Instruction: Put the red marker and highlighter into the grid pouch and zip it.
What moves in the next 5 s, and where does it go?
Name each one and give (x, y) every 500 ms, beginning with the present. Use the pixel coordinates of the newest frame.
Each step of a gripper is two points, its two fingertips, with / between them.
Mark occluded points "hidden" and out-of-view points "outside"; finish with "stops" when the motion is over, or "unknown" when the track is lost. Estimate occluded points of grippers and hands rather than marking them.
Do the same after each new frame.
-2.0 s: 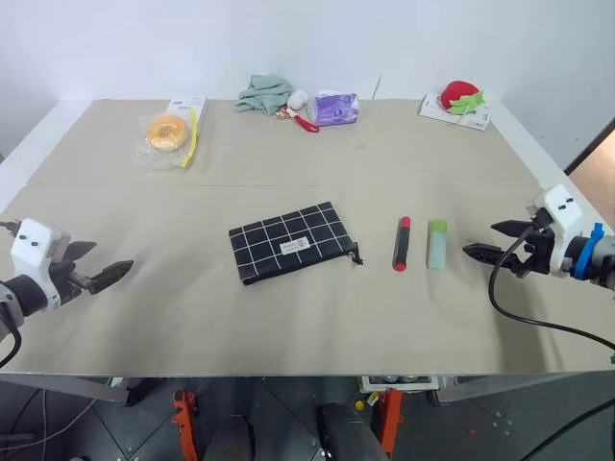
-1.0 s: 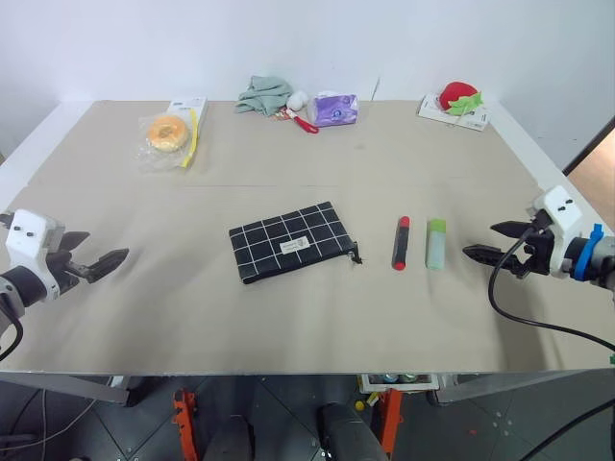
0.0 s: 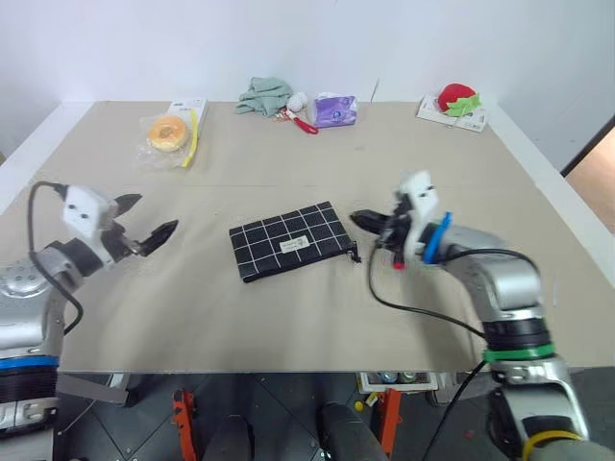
left gripper: (179, 220)/(143, 195) (226, 261)/(215, 222) (249, 279)/(255, 241) (266, 267)/(268, 244) (271, 256)/(272, 253) (270, 254)/(271, 251) (270, 254)/(271, 251) (271, 254)/(272, 251) (276, 249)/(276, 246) (282, 244)/(282, 240) (284, 239)/(284, 235)
right gripper: (350, 216)/(361, 212) (326, 241)/(330, 237) (327, 244)/(331, 240) (329, 246)/(333, 242) (332, 242)/(339, 235) (338, 239)/(354, 225) (342, 260)/(367, 247) (347, 259)/(354, 255) (332, 268)/(336, 266) (323, 276)/(327, 273) (313, 277)/(316, 274)

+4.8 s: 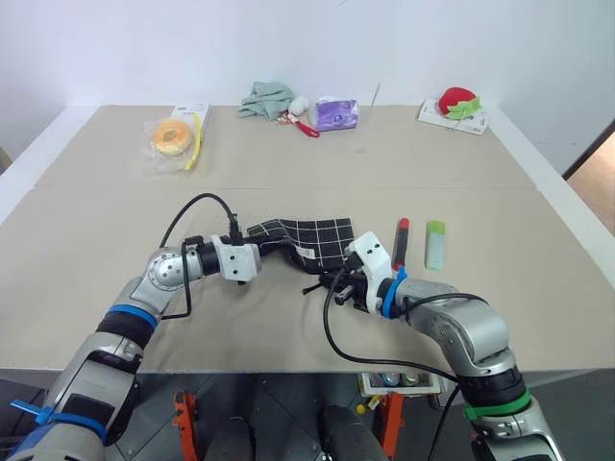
black grid pouch: (305, 243) (301, 244) (302, 240) (305, 233) (306, 233) (307, 233) (308, 231) (307, 229) (298, 227) (304, 225) (319, 224)
red and black marker: (402, 243) (402, 243) (402, 243) (402, 243) (392, 241) (383, 247) (383, 259) (388, 258) hidden hidden (346, 234)
left gripper: (283, 240)/(283, 236) (285, 238)/(285, 234) (282, 239)/(281, 235) (277, 242)/(276, 238) (278, 242)/(277, 238) (280, 241)/(279, 237) (282, 240)/(281, 236) (282, 240)/(281, 236) (285, 239)/(284, 235) (286, 234)/(285, 230) (287, 224)/(285, 220)
right gripper: (319, 279)/(322, 276) (303, 274)/(306, 271) (328, 251)/(340, 248) (376, 230)/(402, 228) (379, 243)/(396, 239) (385, 259)/(395, 251) (393, 273)/(401, 260) (386, 269)/(395, 257) (331, 255)/(340, 244) (324, 252)/(329, 231) (345, 259)/(360, 216)

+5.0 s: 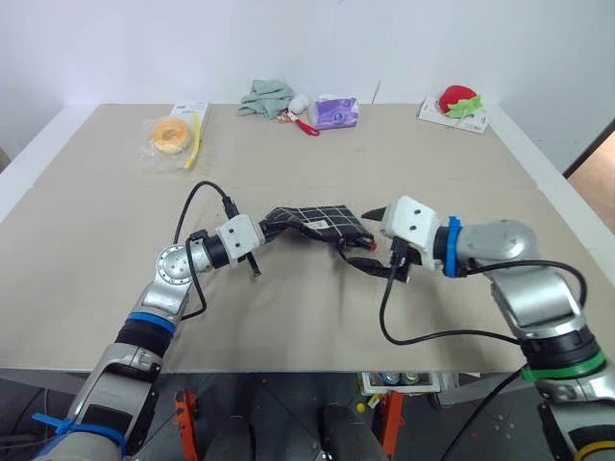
black grid pouch: (319, 224) (318, 220) (316, 216) (315, 214) (314, 215) (314, 215) (313, 214) (313, 213) (316, 214) (318, 216) (320, 217)
red and black marker: (346, 234) (346, 231) (347, 228) (347, 226) (341, 225) (340, 224) (338, 224) (337, 225) (340, 222) (343, 222) (345, 224)
green highlighter: hidden hidden hidden hidden (436, 244) (436, 244) (436, 244) (436, 244) (436, 244) (432, 243) (415, 240)
left gripper: (287, 224)/(285, 220) (287, 215)/(284, 211) (286, 207)/(283, 203) (285, 202)/(283, 198) (285, 202)/(283, 198) (287, 203)/(284, 199) (288, 202)/(285, 198) (288, 201)/(285, 198) (286, 203)/(283, 199) (287, 206)/(284, 202) (289, 208)/(286, 205)
right gripper: (345, 259)/(360, 216) (355, 251)/(371, 211) (366, 243)/(381, 206) (366, 247)/(380, 212) (365, 245)/(371, 228) (363, 241)/(368, 227) (357, 239)/(363, 226) (364, 226)/(381, 204) (417, 236)/(440, 228) (425, 252)/(443, 249) (419, 255)/(430, 241)

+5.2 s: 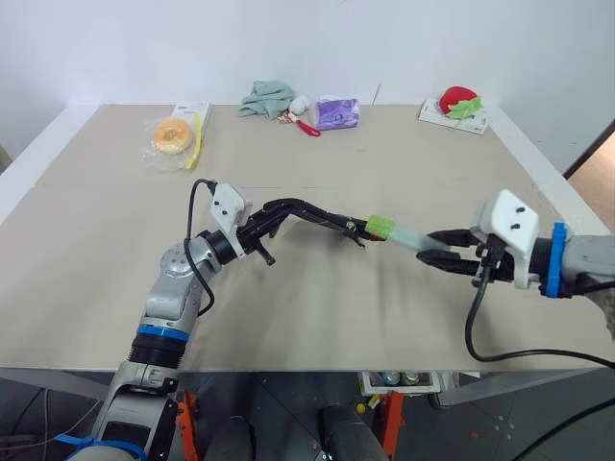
black grid pouch: (320, 217) (325, 217) (324, 219) (323, 223) (332, 233) (329, 233) (328, 232) (330, 231) (331, 230) (336, 234) (342, 237)
red and black marker: (345, 225) hidden hidden hidden hidden hidden hidden (356, 234) hidden hidden hidden
green highlighter: (407, 238) (399, 240) (404, 248) (388, 243) (366, 243) (354, 241) (358, 241) hidden hidden hidden hidden
left gripper: (289, 209)/(286, 206) (293, 212)/(290, 208) (298, 217)/(295, 213) (303, 227)/(300, 223) (308, 233)/(305, 229) (303, 228)/(300, 224) (297, 222)/(294, 218) (297, 222)/(294, 219) (297, 223)/(294, 219) (299, 227)/(297, 224) (304, 235)/(302, 231)
right gripper: (416, 255)/(425, 235) (407, 256)/(416, 237) (411, 264)/(420, 246) (391, 257)/(401, 241) (361, 253)/(369, 237) (350, 247)/(357, 223) (366, 223)/(381, 176) (357, 253)/(370, 204) (356, 244)/(359, 230) (384, 225)/(390, 218) (430, 207)/(443, 193)

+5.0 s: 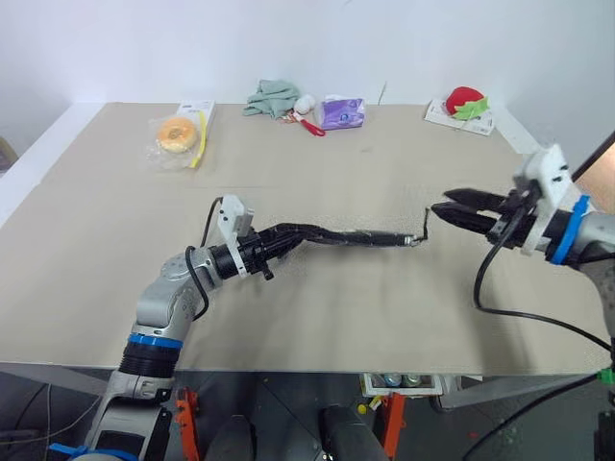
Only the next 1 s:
black grid pouch: (342, 237) (335, 266) (335, 266)
left gripper: (304, 235)/(302, 231) (301, 253)/(281, 230) (203, 249)/(170, 231)
right gripper: (430, 207)/(443, 193) (435, 222)/(470, 200) (431, 249)/(461, 229)

